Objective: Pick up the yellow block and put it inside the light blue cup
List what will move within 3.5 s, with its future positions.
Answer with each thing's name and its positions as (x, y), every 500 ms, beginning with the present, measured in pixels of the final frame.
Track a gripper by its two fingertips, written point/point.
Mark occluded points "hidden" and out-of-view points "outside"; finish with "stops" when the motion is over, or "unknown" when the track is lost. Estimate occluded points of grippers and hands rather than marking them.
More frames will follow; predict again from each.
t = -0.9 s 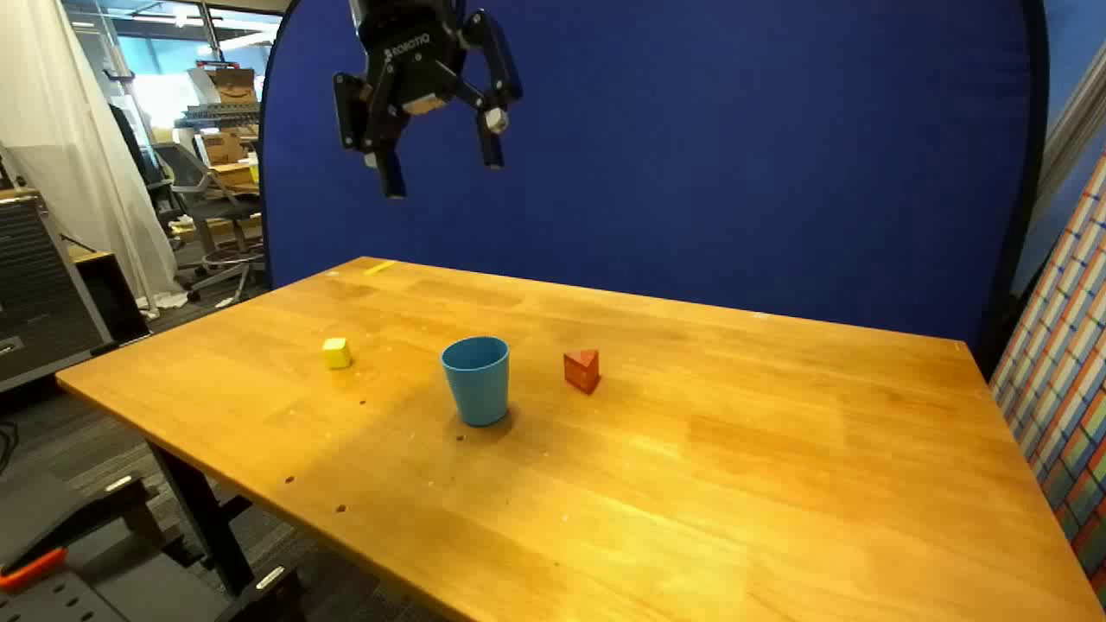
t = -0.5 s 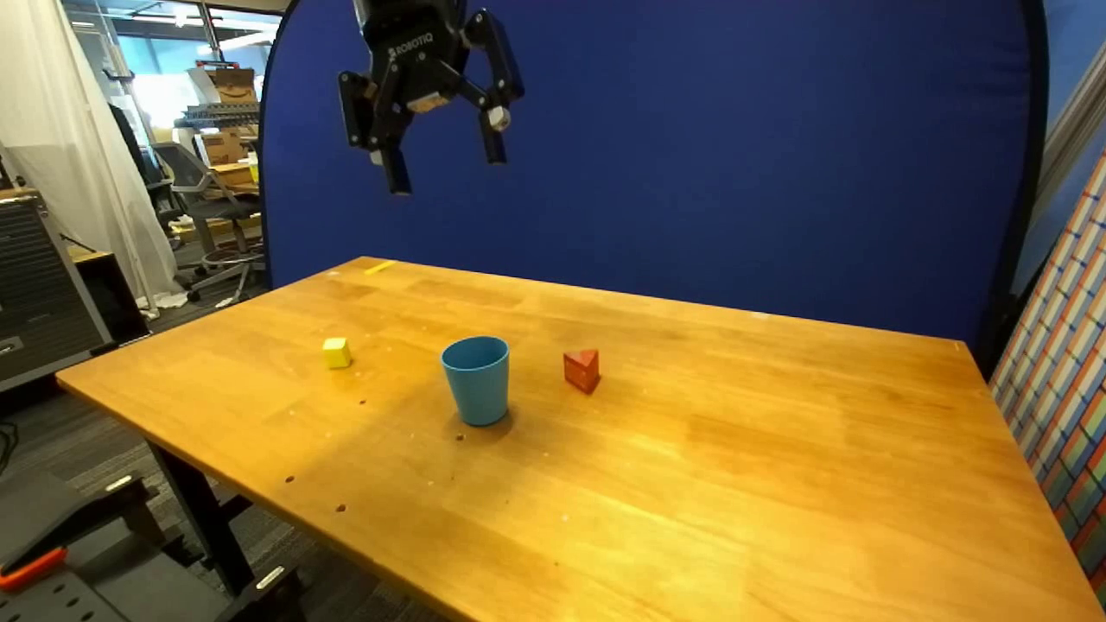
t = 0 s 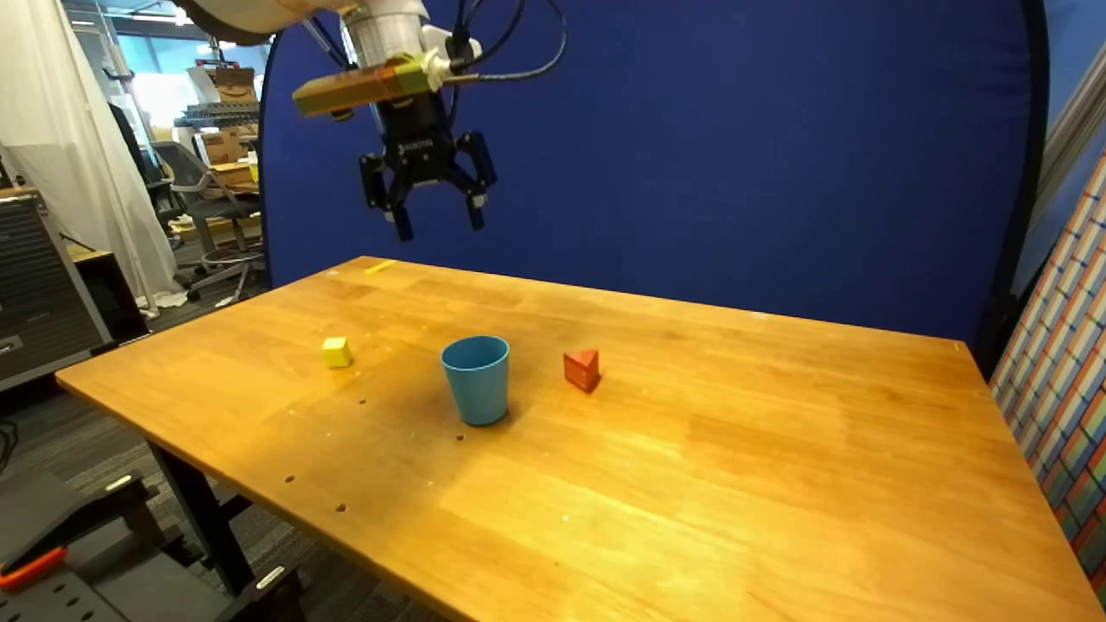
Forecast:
yellow block: (337, 352) (337, 352) (337, 352) (337, 352) (335, 351) (343, 346) (399, 319) (434, 282)
gripper: (479, 229)/(412, 241) (421, 279)/(363, 277) (393, 312)/(338, 303) (384, 344)/(334, 332) (356, 365)/(317, 352) (349, 363)/(334, 357) (413, 340)/(401, 333) (446, 306)/(435, 299)

